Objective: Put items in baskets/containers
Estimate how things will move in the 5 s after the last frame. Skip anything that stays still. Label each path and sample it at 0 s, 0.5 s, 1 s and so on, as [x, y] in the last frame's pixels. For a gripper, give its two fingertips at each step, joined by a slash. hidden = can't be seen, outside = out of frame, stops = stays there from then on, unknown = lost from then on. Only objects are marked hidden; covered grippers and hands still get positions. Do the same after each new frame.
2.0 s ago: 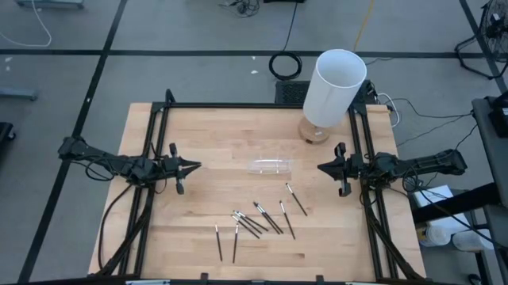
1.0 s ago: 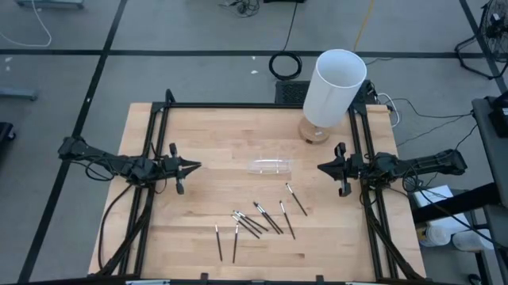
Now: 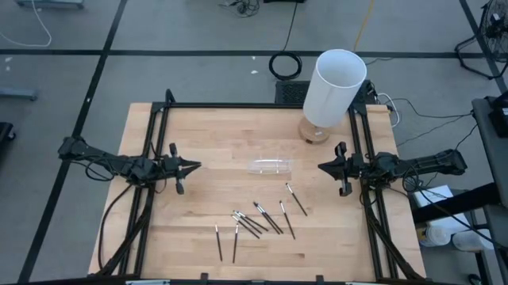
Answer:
robot's left gripper: [202, 164]/[202, 166] [201, 161]/[201, 163] [197, 155]/[197, 156] [216, 177]/[216, 178] [242, 215]/[242, 216] [226, 244]/[226, 244] [233, 245]/[234, 245] [241, 229]/[243, 230] [237, 236]/[247, 239] [233, 233]/[243, 236] [231, 235]/[240, 239]

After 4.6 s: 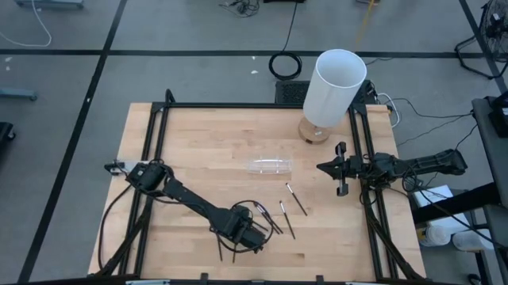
black makeup brush: [236, 244] [236, 244] [236, 244] [236, 244] [236, 244] [235, 246] [237, 254] [243, 267] [246, 275] [247, 280] [248, 279]
robot's left gripper: [232, 232]/[242, 235] [230, 236]/[239, 240] [230, 236]/[238, 242] [230, 239]/[235, 243] [234, 241]/[236, 245] [232, 244]/[233, 249] [234, 244]/[237, 248] [250, 248]/[254, 255] [251, 265]/[253, 270] outside outside

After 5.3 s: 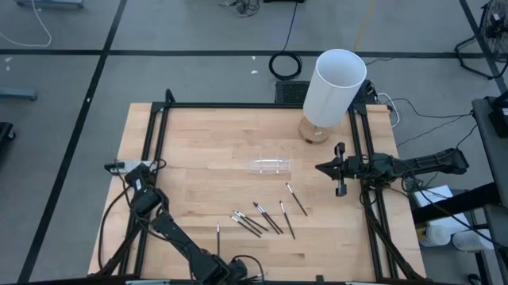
black makeup brush: [248, 279] [246, 279] [246, 276] [254, 265] hidden hidden hidden hidden hidden hidden hidden
robot's left gripper: outside [229, 281]/[230, 282] [234, 273]/[234, 273] [240, 263]/[241, 264] [262, 239]/[263, 240] [285, 236]/[285, 238] [285, 233]/[286, 243] [279, 238]/[278, 246] [277, 235]/[277, 242] [272, 238]/[272, 244] [269, 248]/[269, 249]

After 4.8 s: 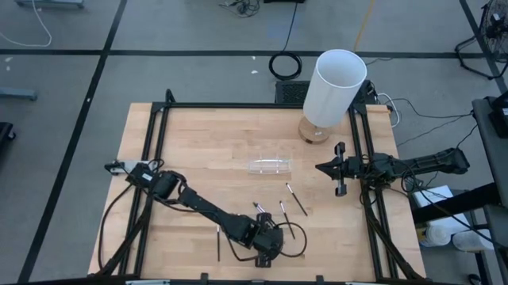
black makeup brush: hidden hidden [261, 245] [245, 253] [231, 257] stops
robot's left gripper: [270, 246]/[270, 246] [273, 248]/[273, 249] [274, 248]/[274, 248] [249, 255]/[249, 256] [232, 249]/[232, 250] [234, 244]/[234, 246] [233, 244]/[236, 248] [234, 242]/[236, 246] [236, 239]/[238, 244] stops

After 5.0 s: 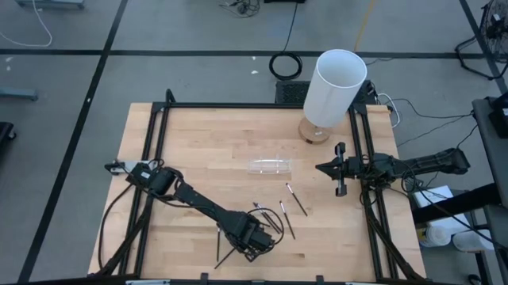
robot's left gripper: [238, 240]/[241, 244] [238, 241]/[240, 244] [239, 242]/[240, 243] [244, 236]/[244, 236] [245, 234]/[245, 234] [247, 232]/[247, 232] [258, 208]/[259, 208] [248, 195]/[248, 195] [227, 177]/[227, 177] [213, 169]/[213, 169] [210, 170]/[210, 170]

